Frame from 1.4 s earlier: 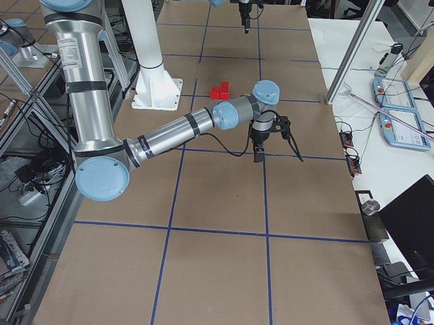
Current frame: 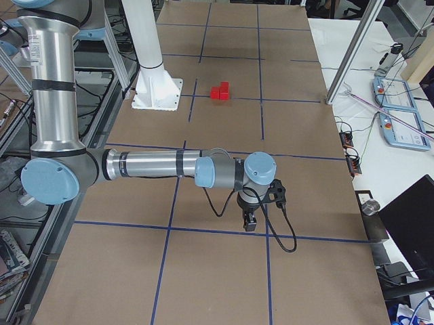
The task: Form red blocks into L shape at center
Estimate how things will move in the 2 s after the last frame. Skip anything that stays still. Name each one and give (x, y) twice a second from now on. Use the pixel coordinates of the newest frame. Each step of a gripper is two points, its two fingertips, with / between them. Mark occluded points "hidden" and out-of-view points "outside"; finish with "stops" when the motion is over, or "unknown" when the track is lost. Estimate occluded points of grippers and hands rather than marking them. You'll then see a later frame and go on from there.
robot's right gripper: (242, 203)/(246, 226) (241, 202)/(245, 225) (236, 201)/(239, 225) (233, 203)/(235, 227) (233, 203)/(235, 226)

